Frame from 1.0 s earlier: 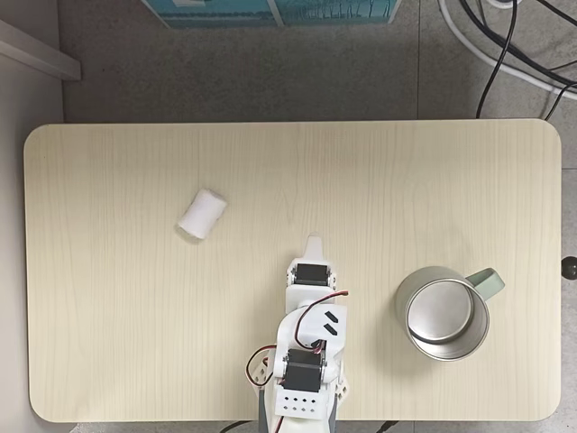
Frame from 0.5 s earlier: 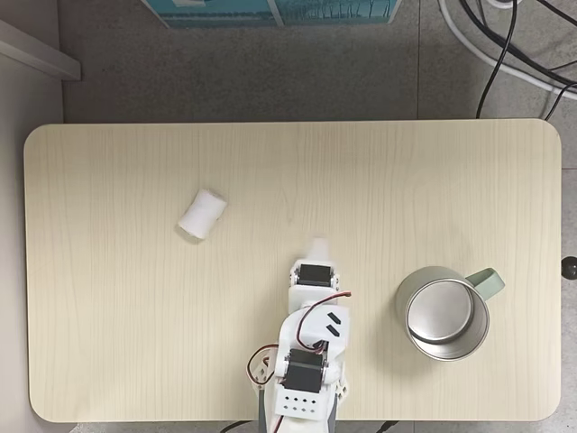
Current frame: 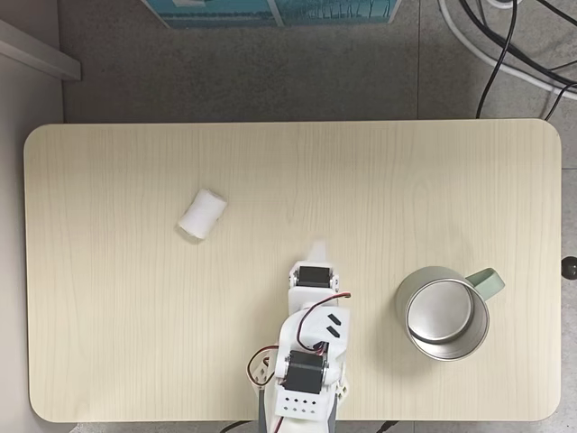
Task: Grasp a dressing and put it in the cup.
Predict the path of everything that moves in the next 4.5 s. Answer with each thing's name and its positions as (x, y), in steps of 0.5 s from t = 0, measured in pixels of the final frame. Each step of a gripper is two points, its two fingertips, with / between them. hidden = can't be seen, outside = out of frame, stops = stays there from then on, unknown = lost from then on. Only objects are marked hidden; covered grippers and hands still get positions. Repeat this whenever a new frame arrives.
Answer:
white gauze roll: (202, 214) (202, 214) (202, 214) (201, 211) (223, 207) (338, 238) (425, 297) (444, 318) (435, 318) (429, 318)
white robot gripper: (318, 241)/(318, 244) (281, 229)/(277, 241) (243, 218)/(235, 239) (211, 207)/(202, 233) (227, 205)/(227, 218) (342, 231)/(338, 245) (437, 289)/(424, 305) (463, 310)/(446, 329) (476, 302)/(445, 330) (484, 297)/(444, 331)

